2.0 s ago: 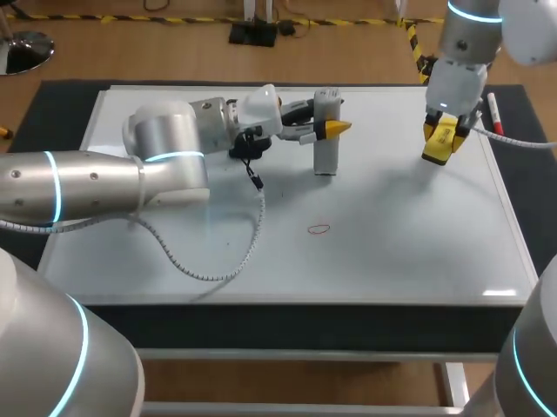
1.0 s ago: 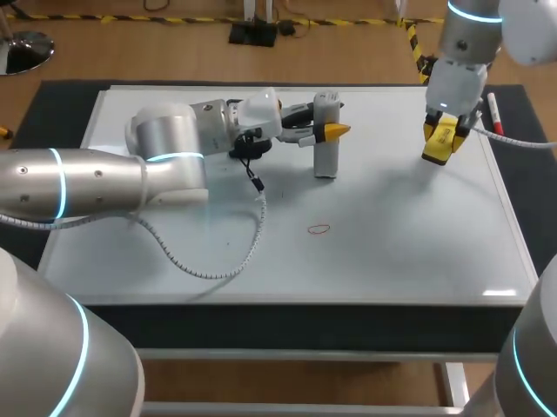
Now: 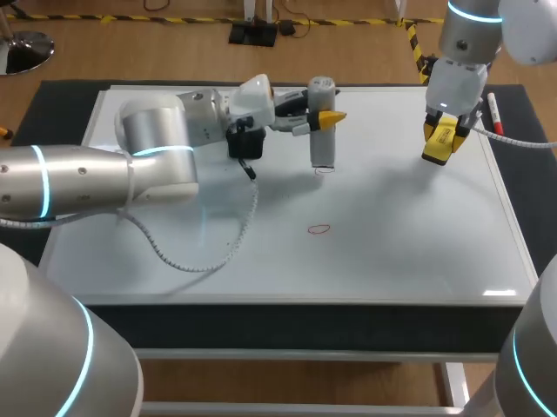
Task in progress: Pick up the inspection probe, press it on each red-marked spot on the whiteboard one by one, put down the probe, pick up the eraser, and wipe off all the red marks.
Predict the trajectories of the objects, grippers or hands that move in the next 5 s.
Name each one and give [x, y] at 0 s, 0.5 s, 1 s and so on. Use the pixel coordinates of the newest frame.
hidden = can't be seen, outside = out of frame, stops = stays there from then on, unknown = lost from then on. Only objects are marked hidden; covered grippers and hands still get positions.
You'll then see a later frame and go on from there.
grey cylindrical inspection probe: [322, 123] [287, 122] [244, 133] [212, 137] [197, 138] stops
yellow whiteboard eraser: [441, 140] [441, 140] [441, 140] [441, 140] [439, 140] [418, 144] [364, 158] [329, 173] [319, 173] [323, 172] [337, 170]
robot's left gripper: [335, 102] [302, 101] [257, 112] [226, 115] [209, 117] stops
robot's right gripper: [443, 142] [443, 142] [443, 142] [443, 142] [443, 142] [420, 144] [365, 161] [330, 174] [318, 175] [322, 174] [337, 173]

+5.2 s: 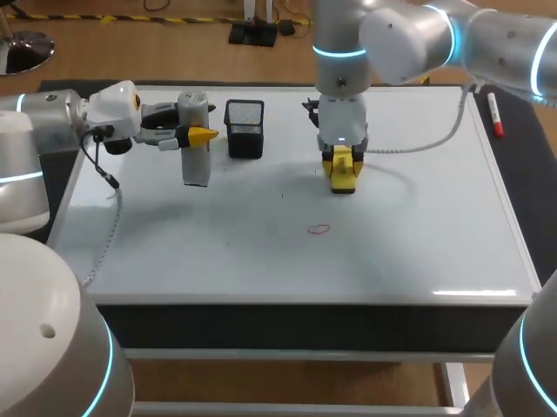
grey cylindrical inspection probe: [194, 139] [194, 139] [194, 139] [194, 139] [194, 139] [194, 139] [194, 139] [194, 139] [205, 143] [263, 164] [310, 185]
yellow whiteboard eraser: [343, 169] [342, 159] [313, 164] [315, 168] [331, 162] [358, 150] [385, 138] [396, 133] [403, 130] stops
robot's left gripper: [208, 118] [208, 118] [208, 118] [208, 118] [208, 118] [208, 118] [208, 118] [208, 118] [213, 122] [277, 146] [331, 166]
robot's right gripper: [344, 172] [344, 160] [314, 166] [312, 172] [330, 169] [350, 165] [384, 139] [405, 132] stops

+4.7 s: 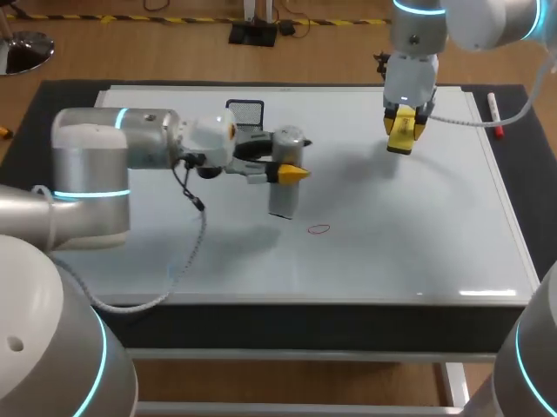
grey cylindrical inspection probe: [285, 172] [322, 190] [327, 192] [327, 194] [325, 195] [322, 196] [314, 192] [302, 185] [290, 178] [254, 171] [209, 158]
robot's left gripper: [303, 155] [343, 175] [348, 175] [343, 176] [341, 179] [339, 181] [338, 181] [339, 180] [323, 166] [269, 154] [221, 138]

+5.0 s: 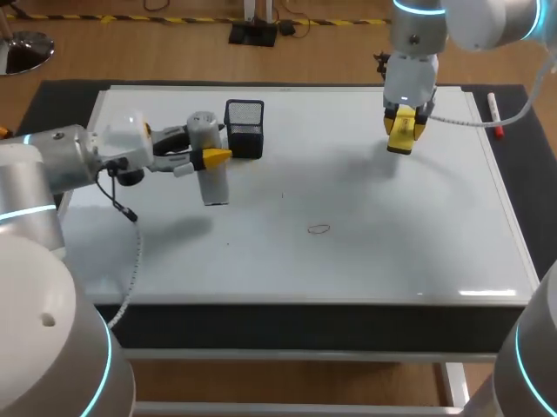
grey cylindrical inspection probe: [209, 158] [187, 152] stops
yellow whiteboard eraser: [403, 130] [403, 130] [392, 154] [377, 182] [347, 211] [317, 223] [308, 230] [320, 227] [346, 219] [357, 198] [362, 179]
robot's left gripper: [221, 138] [199, 131] stops
robot's right gripper: [405, 132] [405, 132] [393, 141] [383, 184] [345, 216] [314, 223] [307, 231] [321, 229] [346, 222] [358, 210] [368, 190]

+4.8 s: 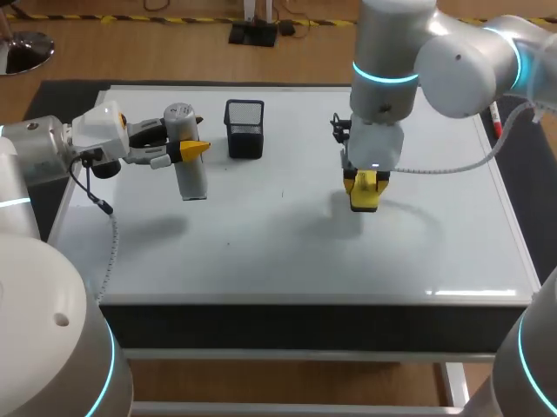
grey cylindrical inspection probe: [186, 151] [186, 151] [186, 151] [186, 151] [186, 151] [186, 151] [186, 151] [186, 151] [186, 151] [187, 146] [191, 132]
yellow whiteboard eraser: [365, 186] [358, 170] [352, 154] [344, 145] [336, 138] stops
robot's left gripper: [197, 130] [197, 130] [197, 130] [197, 130] [197, 130] [197, 130] [197, 130] [197, 130] [197, 130] [197, 130] [200, 107]
robot's right gripper: [365, 190] [368, 189] [354, 157] [339, 137] [334, 135] [336, 138] [336, 138] [345, 119] [368, 89] [397, 68] [401, 71]

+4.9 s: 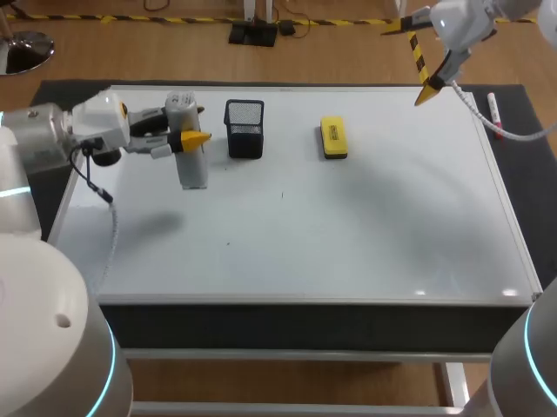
grey cylindrical inspection probe: [187, 141] [208, 99] [228, 65] [237, 64] [241, 66] [242, 75] [244, 83] [246, 91] [247, 100] [245, 106] [245, 110]
robot's left gripper: [198, 119] [214, 62] [243, 44] [249, 42] [254, 45] [252, 54] [254, 61] [256, 70] [258, 79] [255, 86] [254, 90]

